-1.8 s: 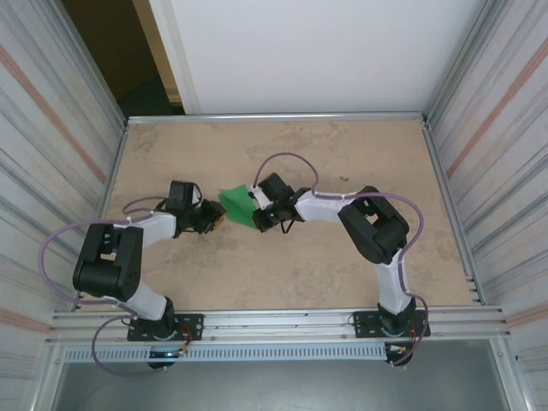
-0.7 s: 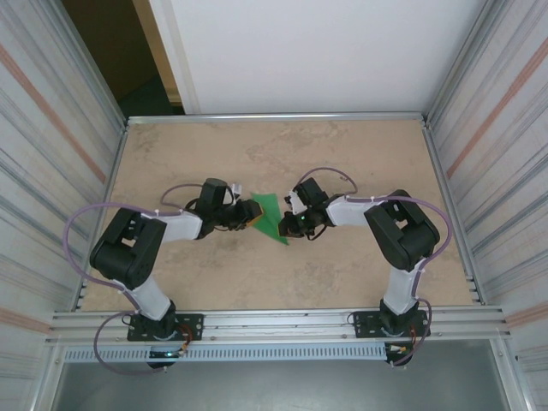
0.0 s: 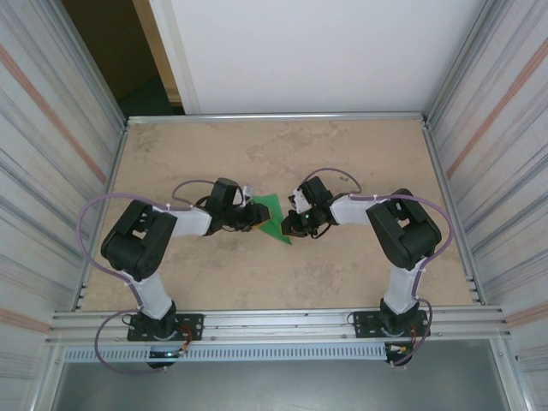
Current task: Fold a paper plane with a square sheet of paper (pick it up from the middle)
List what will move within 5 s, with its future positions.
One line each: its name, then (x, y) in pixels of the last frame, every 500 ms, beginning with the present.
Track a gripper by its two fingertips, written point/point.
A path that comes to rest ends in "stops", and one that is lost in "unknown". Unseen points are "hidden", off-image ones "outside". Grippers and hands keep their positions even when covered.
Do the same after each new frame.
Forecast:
robot's left gripper: (266, 221)/(272, 218) (266, 222)/(274, 218) (267, 222)/(277, 217) (266, 222)/(279, 217) (266, 223)/(279, 217) (266, 224)/(280, 218) (266, 224)/(280, 218) (261, 205)/(275, 198) (268, 215)/(271, 213) (276, 215)/(278, 214) (278, 215)/(279, 214)

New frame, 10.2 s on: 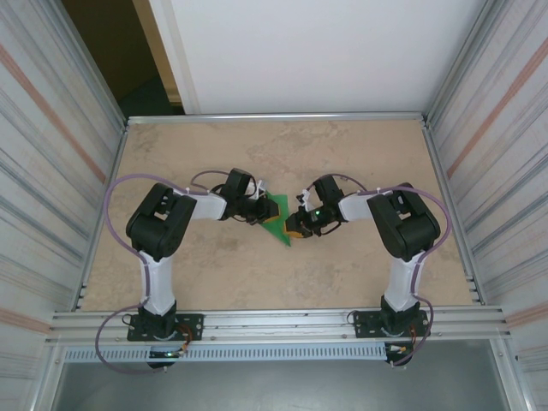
robot's right gripper: (283, 231)/(286, 233) (286, 240)/(288, 242) (292, 234)/(297, 236) (280, 231)/(281, 231) (279, 234)/(280, 234) (279, 237)/(280, 238) (278, 239)/(279, 239) (278, 239)/(279, 240) (279, 240)/(280, 240) (279, 229)/(281, 230) (279, 230)/(279, 230)

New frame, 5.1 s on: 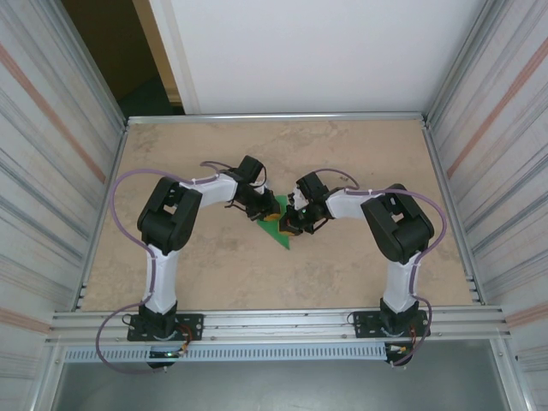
robot's left gripper: (276, 218)/(279, 217) (275, 221)/(278, 219) (275, 220)/(278, 219) (276, 218)/(278, 217) (277, 217)/(279, 215) (276, 211)/(279, 210) (271, 206)/(274, 205) (252, 183)/(254, 182) (276, 207)/(277, 206) (274, 211)/(275, 211) (274, 212)/(274, 211)
robot's right gripper: (279, 231)/(279, 231) (283, 241)/(283, 241) (290, 254)/(291, 254) (279, 228)/(280, 228) (282, 235)/(282, 235) (282, 235)/(283, 235) (283, 236)/(283, 236) (283, 236)/(283, 236) (282, 232)/(282, 232) (277, 222)/(278, 222) (278, 229)/(278, 229)

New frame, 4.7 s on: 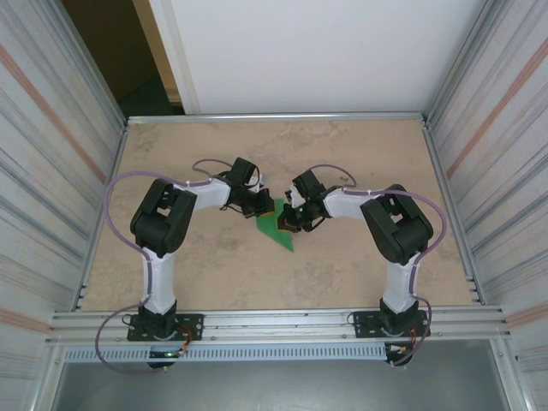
green folded paper: (273, 222) (273, 222) (273, 222) (273, 221) (273, 220) (273, 211) (278, 183) (278, 177) (278, 170) (268, 168) (251, 170)
robot's left gripper: (274, 212)/(275, 211) (273, 212)/(274, 212) (275, 210)/(277, 209) (253, 197)/(260, 191) (249, 205)/(257, 196) (250, 197)/(258, 188) (269, 186)/(275, 180) (277, 177)/(280, 175) (279, 173)/(279, 173) (273, 179)/(273, 179) (255, 175)/(256, 175)
robot's right gripper: (278, 228)/(278, 228) (280, 234)/(280, 234) (295, 248)/(298, 249) (288, 210)/(294, 212) (281, 213)/(285, 214) (284, 203)/(284, 203) (287, 176)/(287, 176) (287, 165)/(287, 165) (286, 162)/(287, 163) (302, 163)/(308, 170) (321, 169)/(333, 176)

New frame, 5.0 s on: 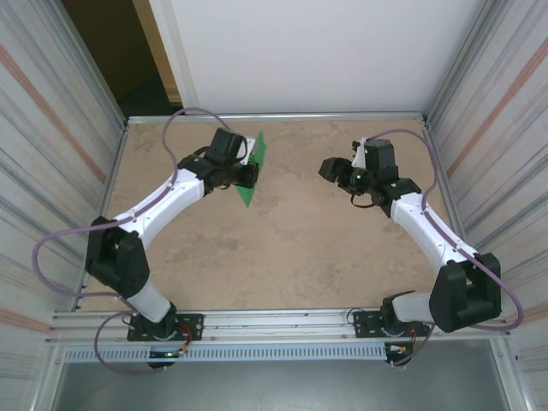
green folded paper: (251, 170) (231, 182) (236, 185) (243, 196) (250, 197) (254, 196) (255, 196) (258, 199) (273, 206) (285, 211) (283, 212)
robot's left gripper: (255, 175)/(256, 175) (243, 189)/(243, 189) (244, 194)/(244, 194) (248, 198)/(250, 200) (263, 206)/(272, 211) (253, 200)/(267, 198) (244, 201)/(259, 198) (248, 205)/(262, 201) (276, 216)/(286, 213) (272, 216)/(279, 214) (268, 221)/(275, 218)
robot's right gripper: (321, 169)/(333, 176) (328, 169)/(348, 179) (332, 170)/(351, 181) (329, 173)/(348, 184) (329, 174)/(347, 185) (327, 175)/(345, 186) (326, 176)/(343, 187) (316, 180)/(333, 192) (302, 202)/(316, 213) (299, 203)/(313, 214) (298, 203)/(311, 215)

